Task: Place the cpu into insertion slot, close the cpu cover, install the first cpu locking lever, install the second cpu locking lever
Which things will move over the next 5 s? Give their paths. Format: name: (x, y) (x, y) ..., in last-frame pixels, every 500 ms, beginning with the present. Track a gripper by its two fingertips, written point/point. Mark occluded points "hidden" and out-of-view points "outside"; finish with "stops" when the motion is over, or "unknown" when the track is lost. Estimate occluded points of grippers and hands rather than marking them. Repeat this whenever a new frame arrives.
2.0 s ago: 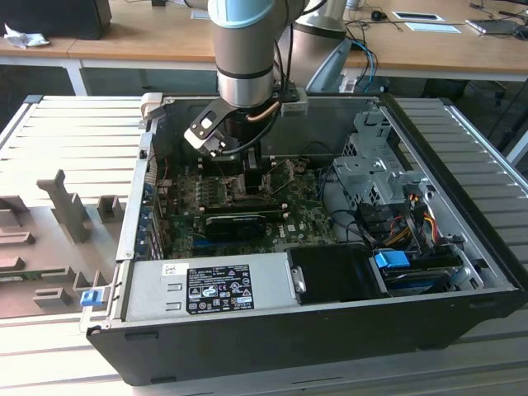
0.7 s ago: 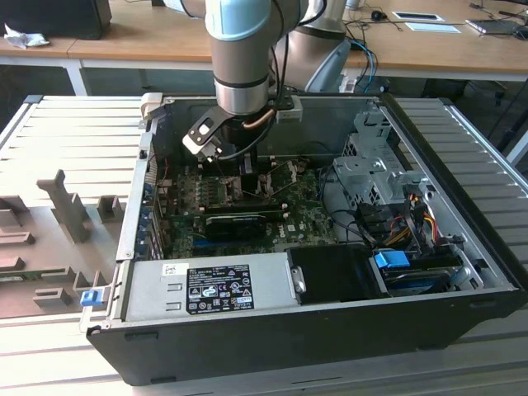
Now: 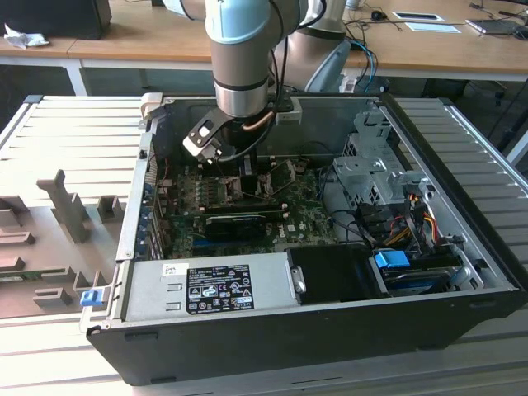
gripper: (250, 204)/(248, 187) (250, 205)/(248, 187) (250, 205)/(248, 187) (250, 205)/(247, 185) (250, 204)/(247, 184) (250, 204)/(247, 184) (250, 202)/(247, 182) (249, 196)/(248, 186) (249, 188)/(249, 188) (250, 187)/(250, 187) (255, 188)/(255, 187)

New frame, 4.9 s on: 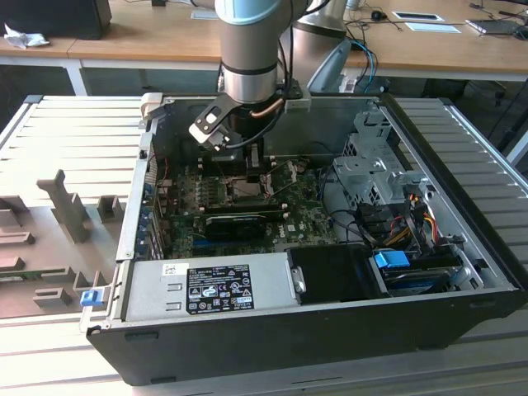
gripper: (255, 188)/(255, 187) (255, 186)/(255, 186) (255, 185)/(255, 184) (255, 183)/(255, 183) (255, 181)/(255, 181) (255, 180)/(255, 179) stops

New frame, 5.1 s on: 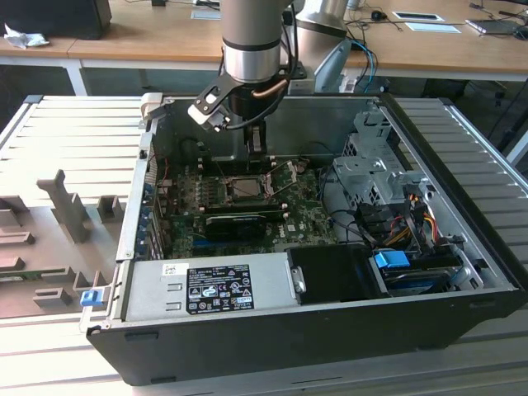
gripper: (256, 175)/(255, 175) (256, 175)/(256, 174) (256, 173)/(256, 173) (256, 171)/(256, 171) (257, 170)/(257, 170) (261, 170)/(261, 170) (263, 170)/(263, 169) (266, 169)/(266, 169) (269, 169)/(269, 169) (271, 169)/(271, 169) (273, 169)/(273, 169)

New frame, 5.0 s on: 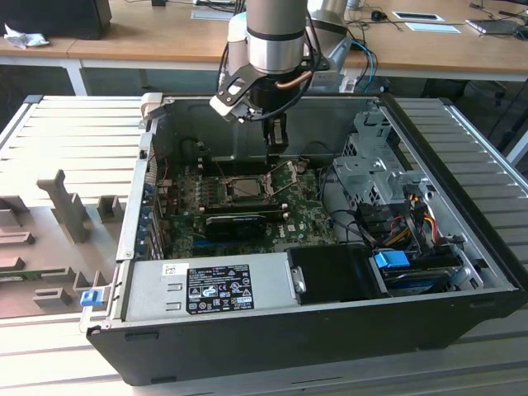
gripper: (273, 169)/(273, 169) (274, 169)/(274, 169) (276, 169)/(276, 169) (279, 169)/(279, 168) (281, 169)/(281, 168) (284, 168)/(284, 168) (286, 168)/(286, 168) (288, 168)/(288, 168) (292, 168)/(292, 167) (296, 167)/(296, 167) (300, 167)/(300, 167)

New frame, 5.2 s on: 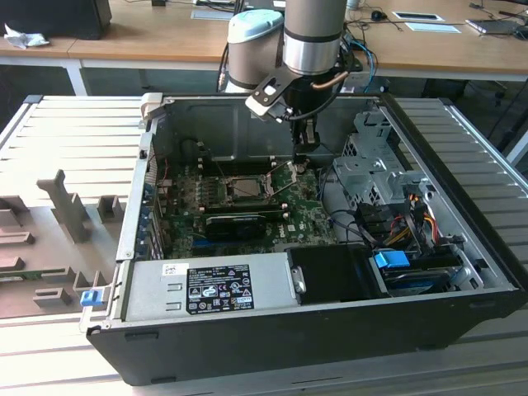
gripper: (300, 168)/(300, 167) (302, 171)/(302, 170) (307, 174)/(307, 174) (305, 176)/(305, 176) (302, 176)/(302, 176) (300, 176)/(300, 176) (298, 176)/(297, 176) stops

